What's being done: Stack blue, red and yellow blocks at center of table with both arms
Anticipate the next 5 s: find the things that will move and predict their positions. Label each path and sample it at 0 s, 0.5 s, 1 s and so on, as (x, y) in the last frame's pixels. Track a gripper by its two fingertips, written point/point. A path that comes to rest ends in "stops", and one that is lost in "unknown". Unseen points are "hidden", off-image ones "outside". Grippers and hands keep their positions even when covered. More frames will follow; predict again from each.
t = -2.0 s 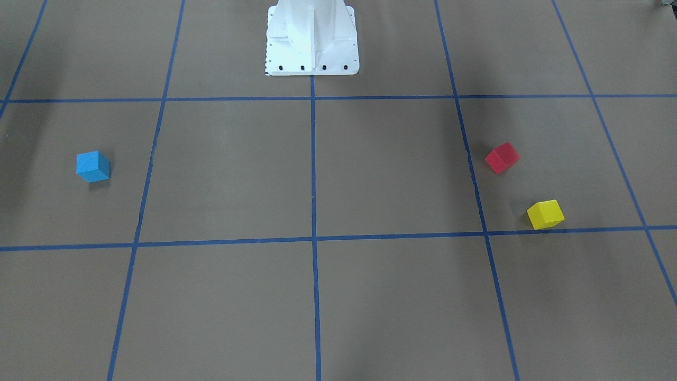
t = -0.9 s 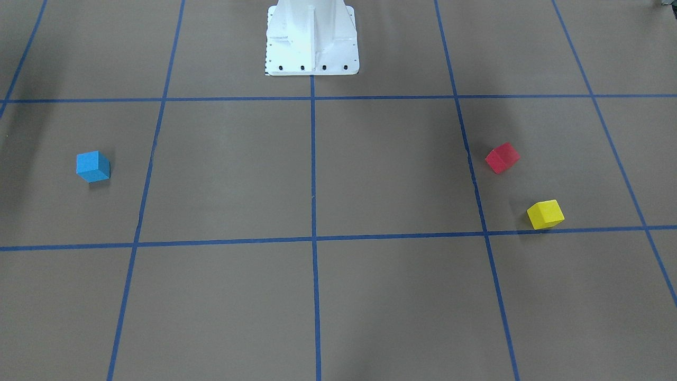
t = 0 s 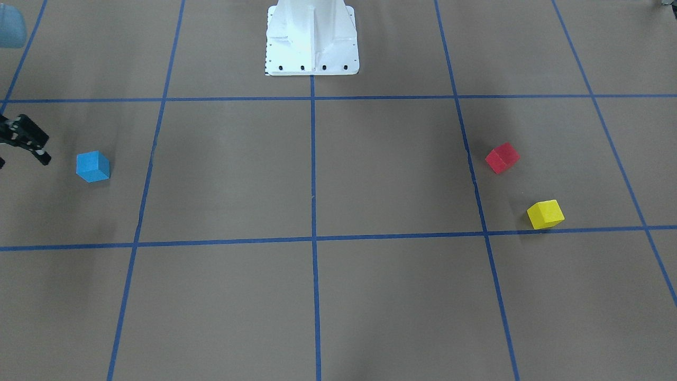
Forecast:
blue block: (93, 166) (93, 166) (93, 166) (111, 172) (141, 182) (184, 190) (286, 188) (306, 185) (309, 182) stops
robot's right gripper: (72, 165)/(31, 168) (104, 161)/(65, 164) (104, 159)/(66, 164) (110, 164)/(78, 169) (126, 170)/(106, 174) (197, 191)/(175, 194) (303, 190)/(281, 189) (335, 177)/(315, 176) (326, 179)/(306, 179) (328, 186)/(293, 186) (262, 229)/(215, 227)

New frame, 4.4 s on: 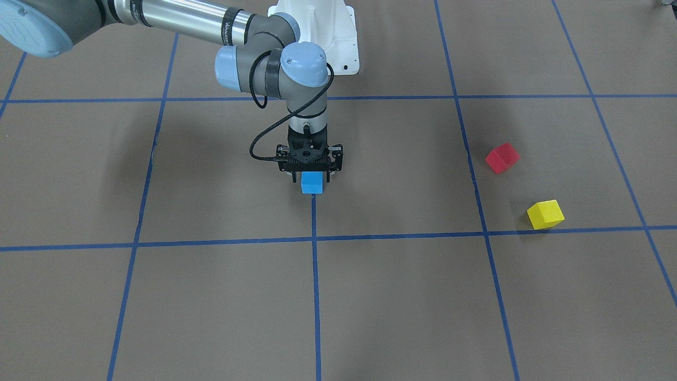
robot's left gripper: outside outside (676, 174)/(627, 158) (575, 173)/(538, 152) (533, 168)/(502, 145) (514, 161)/(489, 136) (508, 159)/(484, 134) (508, 158)/(484, 132) (517, 163)/(491, 138) (518, 167)/(492, 143) (517, 173)/(493, 152)
robot's right gripper: (328, 183)/(297, 184) (286, 220)/(241, 218) (87, 244)/(30, 250) outside outside outside stops

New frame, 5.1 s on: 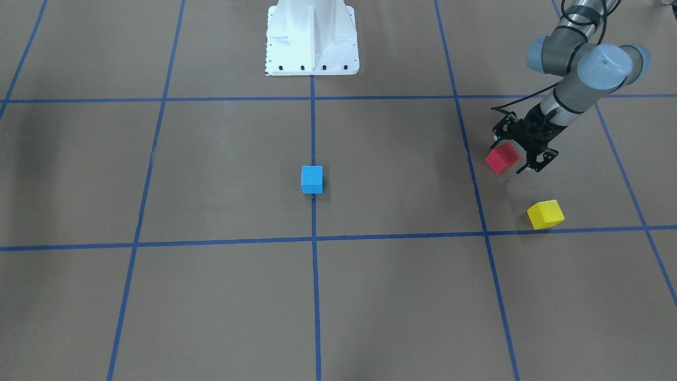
red block: (502, 158) (469, 155) (436, 152) (374, 153) (311, 156) (309, 160) (311, 164) (311, 167) (311, 168) stops
robot's left gripper: (516, 173)/(494, 153) (509, 164)/(492, 150) (467, 161)/(445, 155) (368, 151)/(344, 150) (319, 160)/(295, 159) (320, 165)/(297, 164) (321, 169)/(298, 168) (321, 172)/(299, 171) (322, 172)/(299, 171) (321, 175)/(298, 174) (329, 174)/(291, 171)

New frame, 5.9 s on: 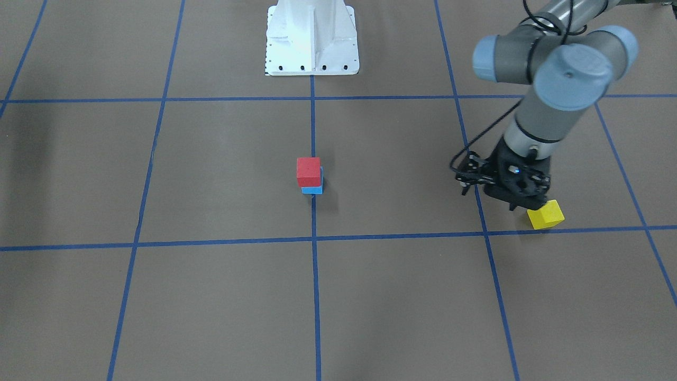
yellow block: (546, 215) (546, 215) (546, 215) (546, 215) (546, 215) (538, 212) (521, 206) (427, 183) (362, 172) (310, 166) (305, 165)
robot's left gripper: (506, 207)/(463, 193) (570, 203)/(528, 202) (582, 215)/(544, 218) (580, 223)/(544, 226) (565, 218)/(530, 221) (554, 218)/(529, 220) (534, 211)/(512, 211) (444, 188)/(417, 188) (325, 168)/(298, 168) (316, 171)/(291, 170) (316, 172)/(292, 172)

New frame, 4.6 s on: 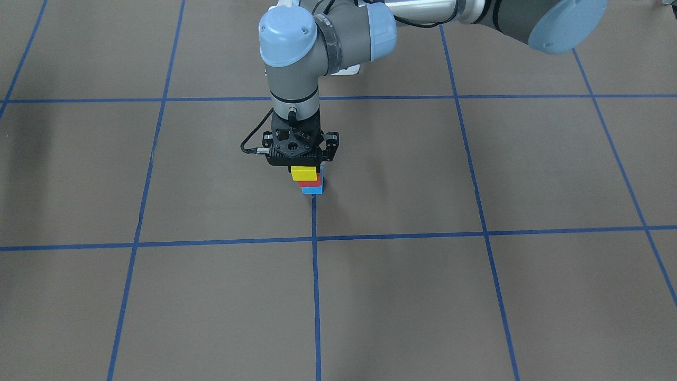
robot's left gripper: (316, 171)/(292, 171) (315, 172)/(292, 172) (317, 171)/(294, 172) (319, 171)/(295, 172) (325, 167)/(301, 168) (317, 160)/(294, 159) (316, 159)/(293, 158) (316, 161)/(293, 160) (319, 165)/(295, 164) (324, 165)/(291, 164) (334, 165)/(292, 162)

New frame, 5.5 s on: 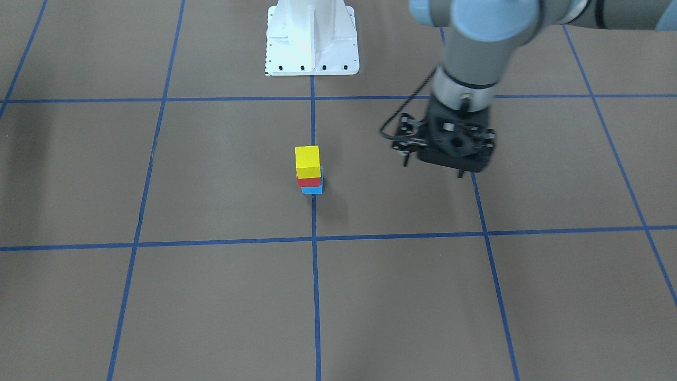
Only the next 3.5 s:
robot's left gripper: (453, 175)/(403, 164) outside/(644, 165) outside outside stops

